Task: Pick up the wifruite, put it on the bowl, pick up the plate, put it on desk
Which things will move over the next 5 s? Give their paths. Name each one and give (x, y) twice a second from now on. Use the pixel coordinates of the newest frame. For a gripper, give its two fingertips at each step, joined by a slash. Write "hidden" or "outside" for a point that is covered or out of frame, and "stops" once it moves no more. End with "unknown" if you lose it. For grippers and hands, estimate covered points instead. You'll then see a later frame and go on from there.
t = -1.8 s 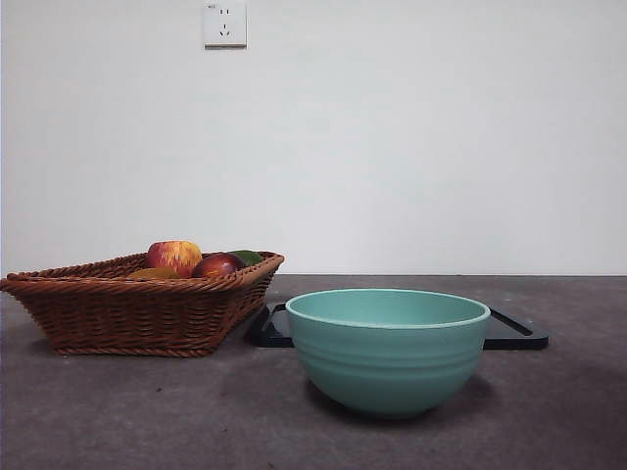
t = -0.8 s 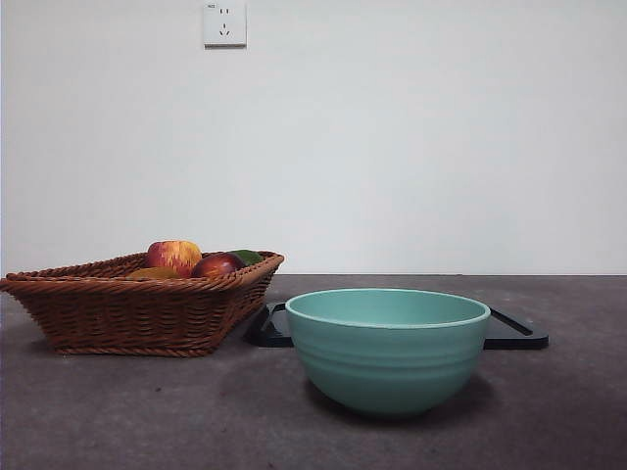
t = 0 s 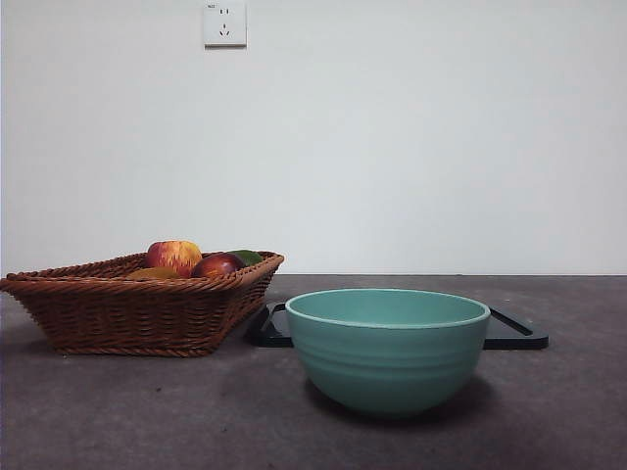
brown kiwifruit: (153, 291) (153, 291) (153, 291) (153, 291) (153, 291) (153, 291) (153, 291) (153, 291) (151, 283) (181, 201) (332, 161)
left gripper: outside outside outside outside outside outside (99, 220)/(176, 210) (116, 284)/(189, 283) (125, 287)/(189, 291) (154, 192)/(217, 201) (298, 159)/(380, 153)

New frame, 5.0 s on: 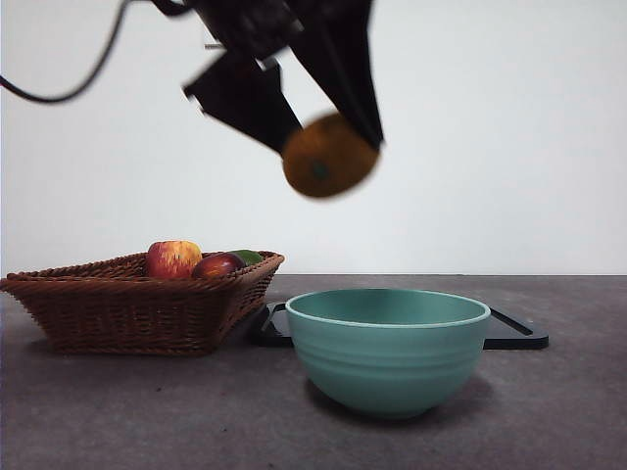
brown kiwifruit: (330, 156) (372, 292) (392, 348) (396, 350) (396, 350) (396, 350) (396, 350) (396, 350) (396, 350) (389, 330) hidden
teal bowl: (388, 352) (388, 352) (382, 351) (387, 352) (387, 352) (387, 352) (387, 352) (387, 352) (387, 352) (380, 333) (378, 269)
left gripper: (296, 154)/(378, 147) (341, 291)/(419, 293) (358, 332)/(443, 328) (310, 122)/(389, 79) (160, 91)/(230, 36) (87, 91)/(56, 54) (76, 96)/(0, 69) stops
right gripper: outside outside outside outside outside outside (546, 136)/(615, 202) (461, 239)/(530, 270) (445, 303)/(479, 315) (437, 311)/(452, 314) (432, 251)/(444, 253)

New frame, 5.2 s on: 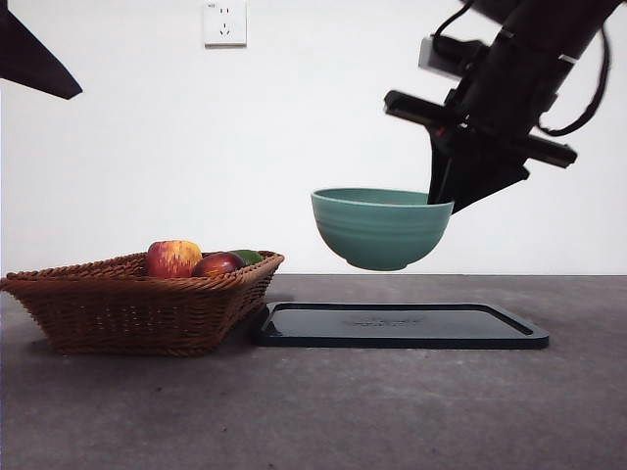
teal bowl: (382, 228) (381, 273) (378, 294) stops
left gripper: (77, 96)/(0, 69) (77, 96)/(0, 69) (77, 96)/(0, 69) (77, 96)/(0, 69) (77, 96)/(0, 69) (77, 96)/(0, 69) (89, 90)/(27, 58) (147, 59)/(161, 9) (272, 96)/(324, 38) (333, 202)/(386, 178) (361, 269)/(411, 266)
right gripper: (431, 215)/(442, 217) (426, 260)/(437, 262) (417, 274)/(439, 277) (439, 173)/(469, 183) (489, 28)/(520, 49) (545, 46)/(572, 80) (545, 44)/(572, 78) (545, 44)/(572, 78) (549, 1)/(573, 37) outside outside

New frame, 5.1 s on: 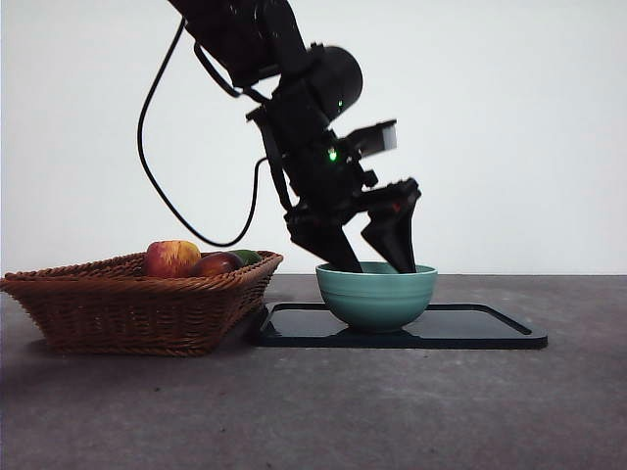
brown kiwifruit: hidden hidden hidden (349, 85) (246, 68) (158, 131) (155, 243) (154, 289) (161, 295) stops
left gripper: (364, 281)/(413, 281) (366, 290)/(405, 291) (359, 287)/(402, 287) (324, 79)/(377, 72) (219, 63)/(278, 54) (129, 121)/(191, 122) (129, 234)/(188, 235) (129, 289)/(191, 291) (134, 246)/(194, 237) (121, 103)/(171, 78) (106, 27)/(119, 0)

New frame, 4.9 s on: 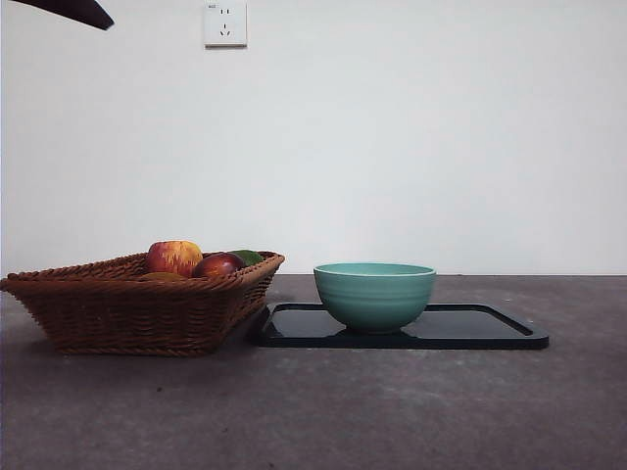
teal bowl: (374, 297) (374, 297) (374, 297) (374, 297) (373, 293) (381, 202) (391, 103) (390, 298) (380, 359) stops
left gripper: (111, 25)/(127, 0) (93, 32)/(99, 0) (89, 33)/(93, 0) (89, 33)/(93, 0) (89, 33)/(93, 0) (92, 31)/(95, 0) (83, 38)/(88, 0) stops
right gripper: outside (554, 0)/(586, 47) (462, 116)/(510, 144) (410, 253)/(461, 266) (413, 286)/(427, 289) (426, 194)/(437, 197) (452, 94)/(471, 98) (434, 277)/(463, 281) (415, 336)/(479, 341) (431, 218)/(511, 245) (503, 23)/(570, 102)

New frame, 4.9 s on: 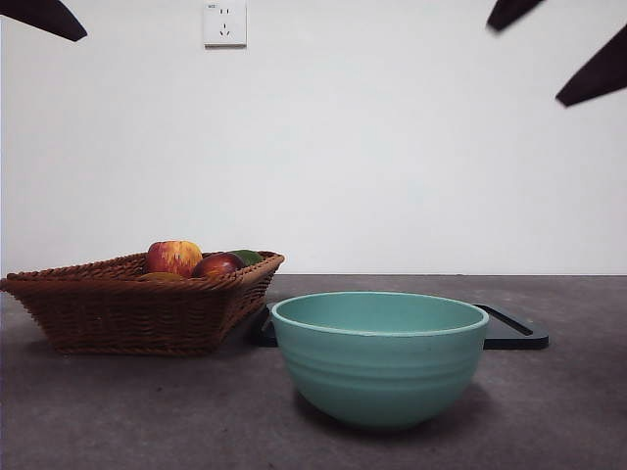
left gripper: (84, 37)/(88, 0) (88, 26)/(92, 0) (96, 2)/(98, 0) (95, 1)/(97, 0) outside outside outside outside outside outside outside
right gripper: (493, 27)/(561, 103) (551, 16)/(592, 83) (555, 38)/(565, 53) outside outside outside outside outside outside outside outside

